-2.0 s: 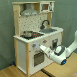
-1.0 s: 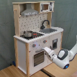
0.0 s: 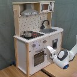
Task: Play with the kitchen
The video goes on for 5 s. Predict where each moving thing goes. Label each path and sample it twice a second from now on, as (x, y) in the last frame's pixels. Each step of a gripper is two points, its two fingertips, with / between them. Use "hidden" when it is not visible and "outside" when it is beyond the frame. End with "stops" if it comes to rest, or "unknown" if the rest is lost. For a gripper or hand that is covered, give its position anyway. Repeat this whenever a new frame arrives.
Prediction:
white oven door with window and gray handle: (39, 59) (39, 59) (39, 59) (39, 59) (39, 59) (39, 59) (39, 59) (39, 59) (39, 60) (41, 61) (42, 61)
gripper: (45, 48)/(45, 53) (45, 48)/(45, 54) (46, 49)/(45, 55) (45, 49)/(43, 55) (43, 49)/(42, 55) (42, 48)/(41, 54) (42, 47)/(42, 52) (42, 48)/(42, 51) (43, 50)/(43, 50) (45, 51)/(45, 51) (46, 52)/(46, 52)

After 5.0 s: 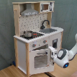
gripper: (46, 52)/(46, 52) (46, 54)/(46, 54) (46, 51)/(46, 57) (45, 51)/(46, 57) (44, 53)/(45, 59) (44, 52)/(45, 58) (42, 51)/(44, 57) (41, 50)/(44, 55) (41, 48)/(44, 53) (41, 44)/(44, 49) (41, 40)/(45, 44)

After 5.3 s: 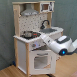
gripper: (42, 37)/(46, 42) (43, 33)/(48, 38) (44, 30)/(49, 35) (46, 30)/(52, 34) (48, 31)/(54, 34) (49, 32)/(56, 34) (50, 34)/(57, 36) (51, 36)/(59, 38) (53, 39)/(60, 40) (54, 41)/(61, 42) (54, 42)/(62, 43)

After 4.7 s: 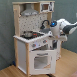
gripper: (54, 41)/(62, 42) (54, 43)/(61, 43) (53, 44)/(60, 44) (52, 46)/(59, 45) (51, 47)/(57, 46) (50, 48)/(57, 48) (48, 48)/(55, 48) (49, 48)/(52, 48) (51, 48)/(51, 48) (50, 49)/(50, 49) (50, 51)/(50, 51)

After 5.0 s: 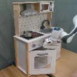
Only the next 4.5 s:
white oven door with window and gray handle: (43, 62) (43, 63) (43, 64) (43, 65) stops
gripper: (50, 51)/(50, 51) (50, 53)/(50, 53) (50, 55)/(50, 55) (51, 57)/(51, 57) (52, 58)/(52, 58) (54, 57)/(54, 57) (55, 55)/(55, 55) (56, 54)/(56, 54) (57, 52)/(58, 53) (54, 51)/(62, 53)

